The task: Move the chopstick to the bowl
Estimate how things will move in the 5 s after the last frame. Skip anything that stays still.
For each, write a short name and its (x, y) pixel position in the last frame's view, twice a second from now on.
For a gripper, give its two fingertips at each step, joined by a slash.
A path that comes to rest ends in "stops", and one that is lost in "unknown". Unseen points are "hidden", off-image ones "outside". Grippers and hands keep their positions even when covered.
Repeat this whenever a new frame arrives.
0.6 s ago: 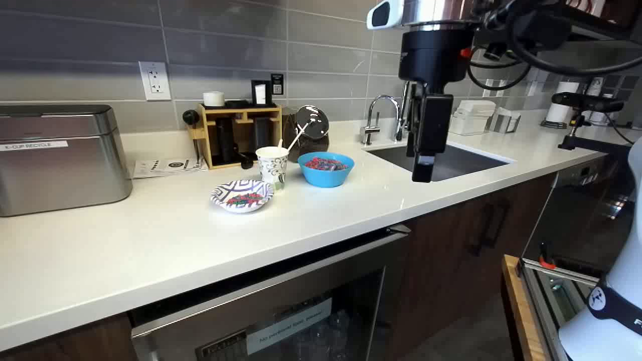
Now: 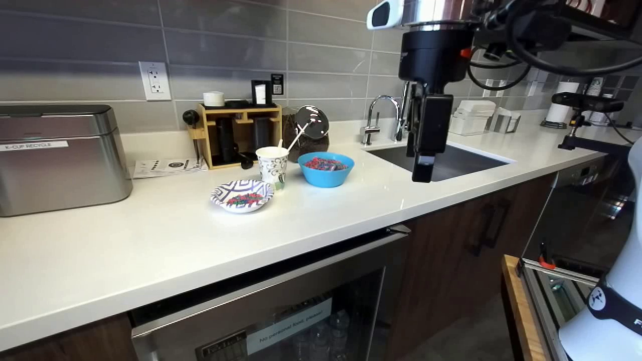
gripper: (413, 157)/(420, 180) (388, 134)/(377, 144) (371, 105)/(348, 106) (352, 98)/(328, 94) (335, 104)/(315, 98) (332, 106)/(313, 101) (324, 114)/(313, 116) (307, 120)/(301, 124) (305, 127)/(301, 131) (301, 132)/(300, 133) (299, 131)/(299, 131)

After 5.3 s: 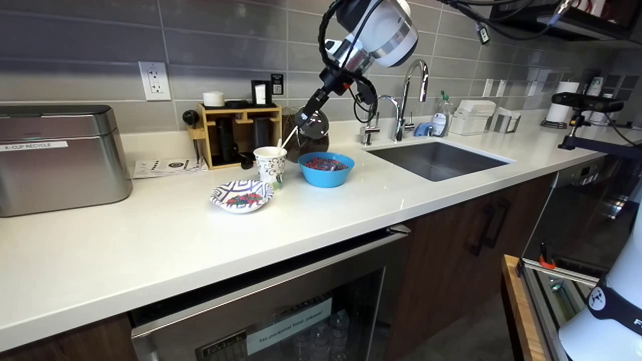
light wooden chopstick: (282, 147) (287, 132) (298, 119) (318, 109) (334, 116) (335, 129) (333, 138) stops
gripper: (298, 126)/(298, 126) (301, 111)/(300, 111) (315, 91)/(314, 90) (336, 79)/(335, 78) (353, 89)/(351, 89) (349, 105)/(347, 106) (344, 117)/(343, 117) (342, 124)/(340, 124) (341, 125)/(340, 125) (344, 130)/(337, 131) (350, 129)/(331, 131)

